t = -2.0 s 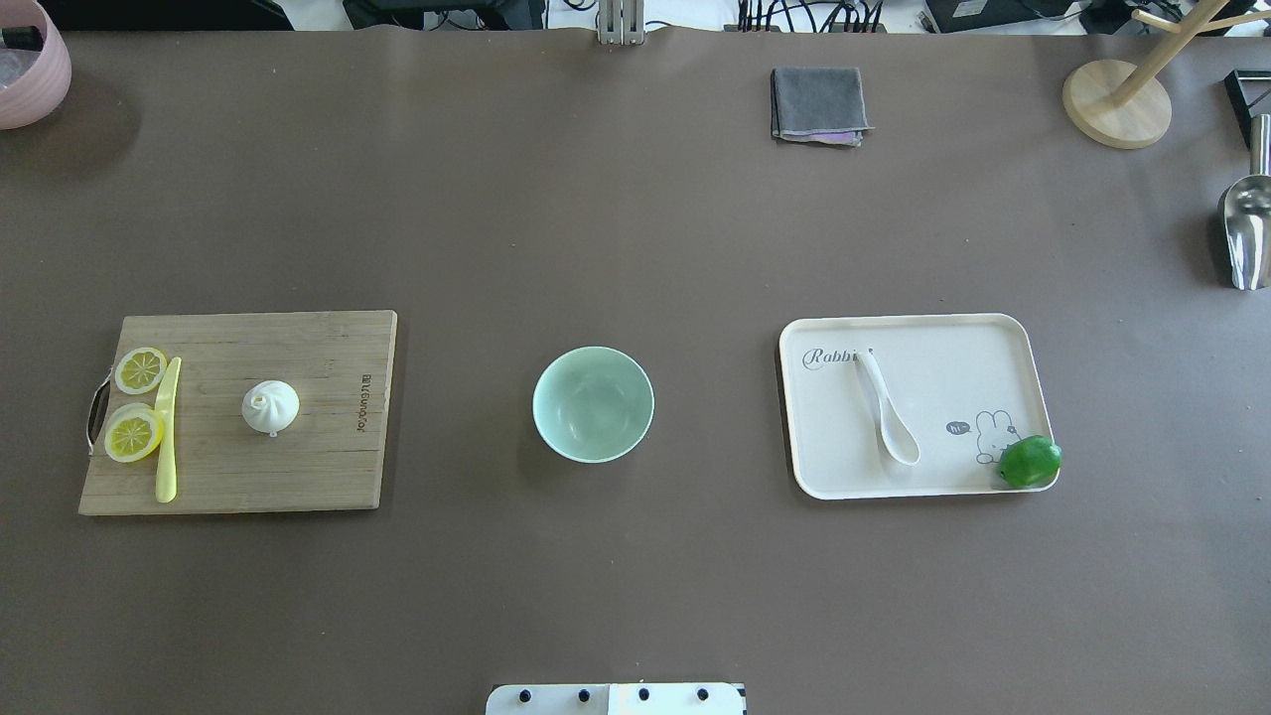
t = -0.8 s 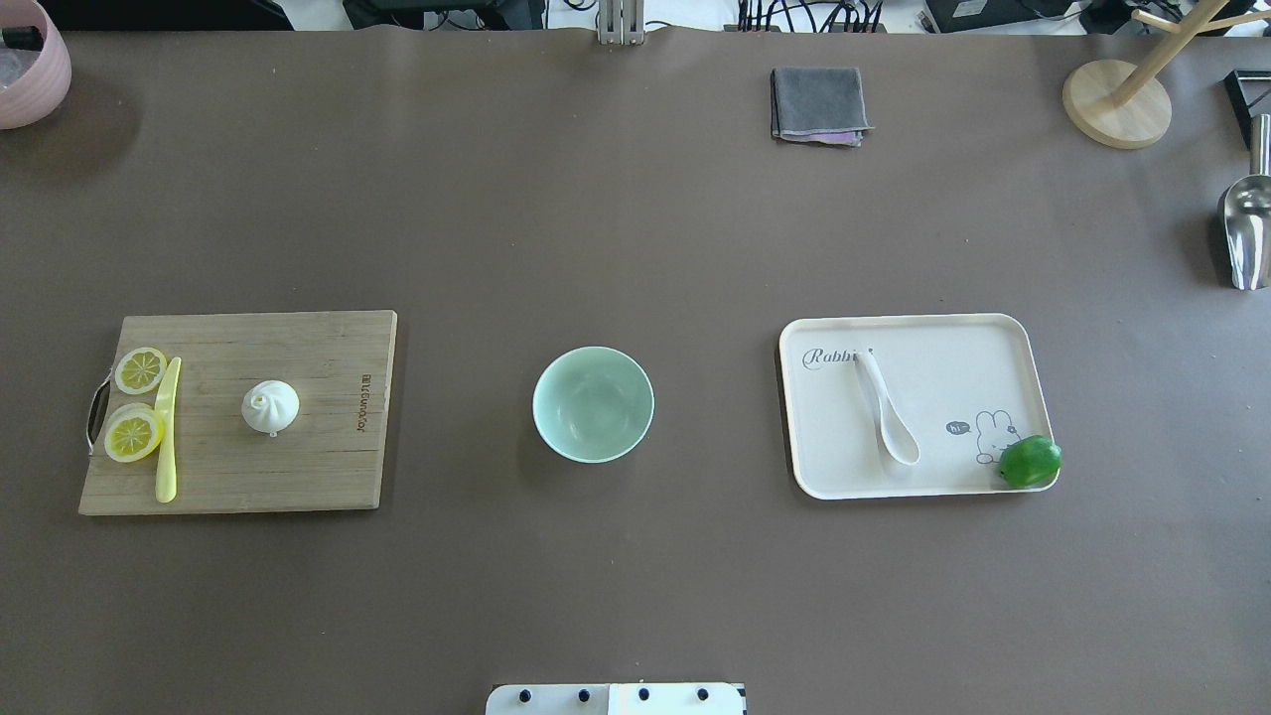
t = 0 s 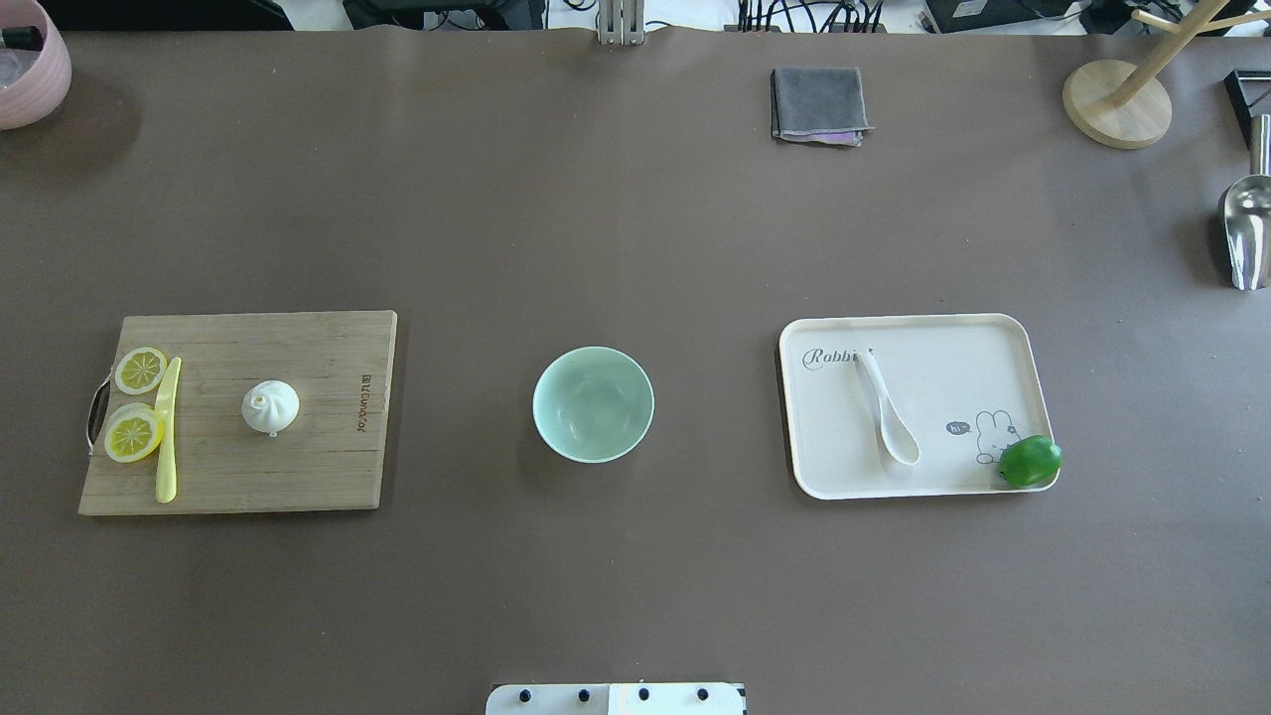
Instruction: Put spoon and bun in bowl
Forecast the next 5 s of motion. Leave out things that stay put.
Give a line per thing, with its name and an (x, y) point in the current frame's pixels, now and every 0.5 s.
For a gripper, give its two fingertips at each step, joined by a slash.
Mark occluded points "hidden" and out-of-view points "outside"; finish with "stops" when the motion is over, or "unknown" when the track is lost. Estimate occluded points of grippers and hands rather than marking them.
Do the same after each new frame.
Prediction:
white ceramic spoon: (890, 413) (890, 413) (890, 413) (890, 413) (890, 413) (887, 412) (824, 402) (708, 385) hidden hidden hidden
robot's left gripper: outside outside outside outside outside outside outside outside outside outside outside/(11, 273)
robot's right gripper: (1257, 247)/outside (1080, 278)/(1150, 256) (932, 352)/(1000, 326) (845, 392)/(903, 369) (850, 398)/(892, 381) (862, 392)/(878, 386) (828, 376)/(840, 375) (712, 351)/(725, 356) (630, 353)/(641, 360) (613, 367)/(632, 378) (616, 318)/(691, 348)

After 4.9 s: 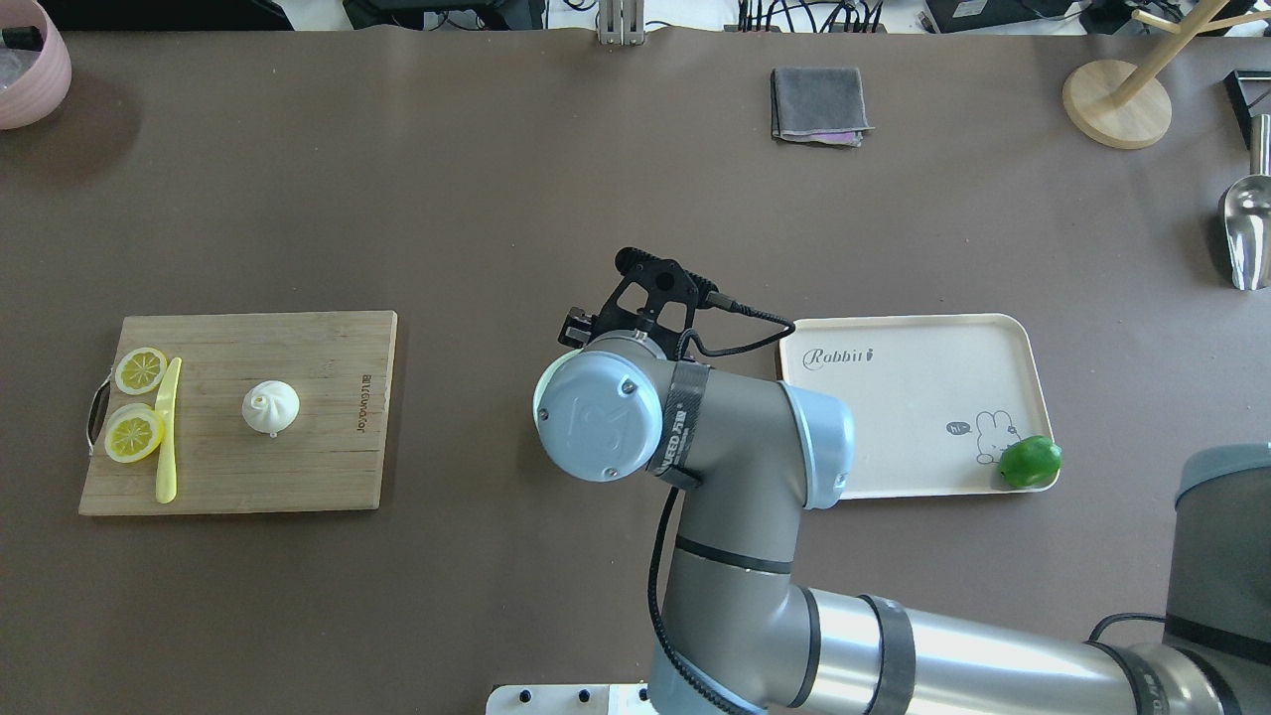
white steamed bun: (270, 407) (270, 407) (270, 407) (270, 407) (301, 397) (435, 368) (547, 402) (590, 425) stops
robot's left gripper: outside (124, 289)/(182, 316) (231, 349)/(292, 375) (266, 378)/(303, 395) (305, 377)/(311, 379) (442, 344)/(448, 345) (574, 383)/(579, 384) (593, 393)/(618, 394) (552, 371)/(628, 379) (413, 324)/(482, 341) (172, 270)/(232, 303)
robot's right gripper: (607, 327)/(677, 359) (729, 271)/(811, 278) (905, 225)/(984, 210) (951, 218)/(1027, 199) (958, 213)/(1035, 194) (1043, 220)/(1114, 196) (1139, 236)/(1208, 210) (1156, 245)/(1225, 220) (1171, 259)/(1242, 237) (1269, 309)/outside outside

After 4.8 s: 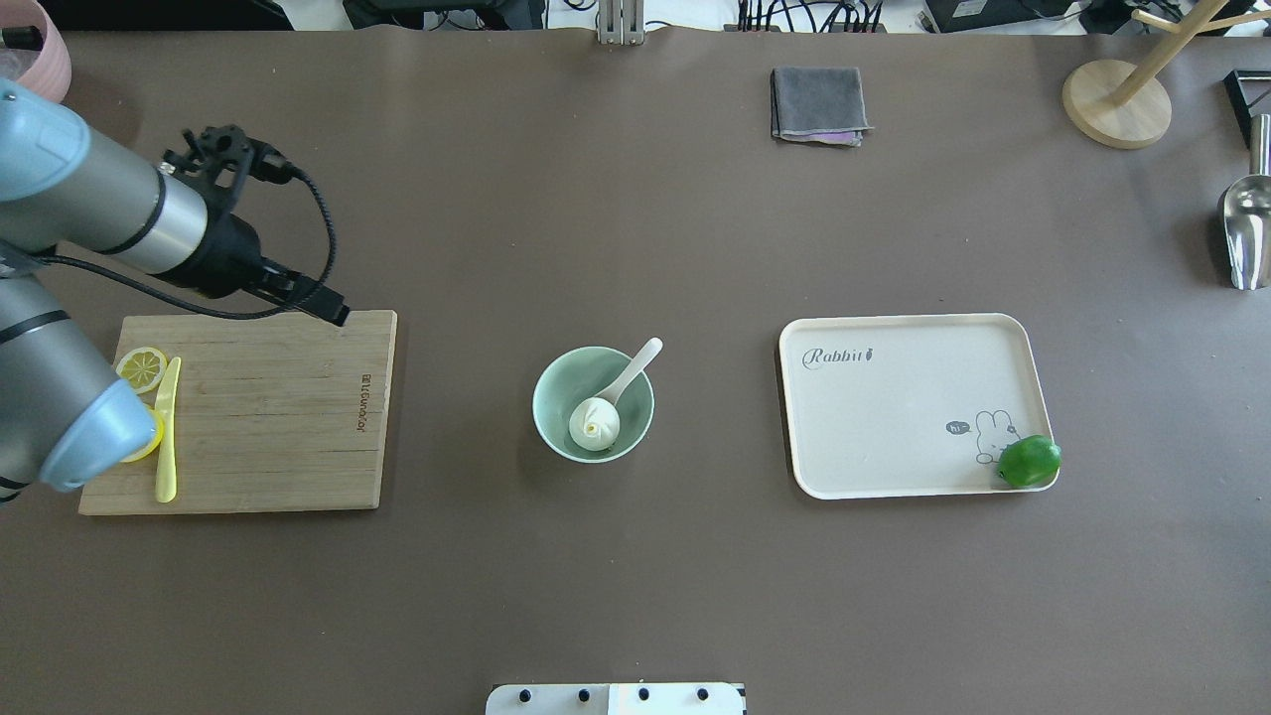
robot's left gripper: (289, 295)/(352, 320) outside/(49, 269) outside outside outside outside stops

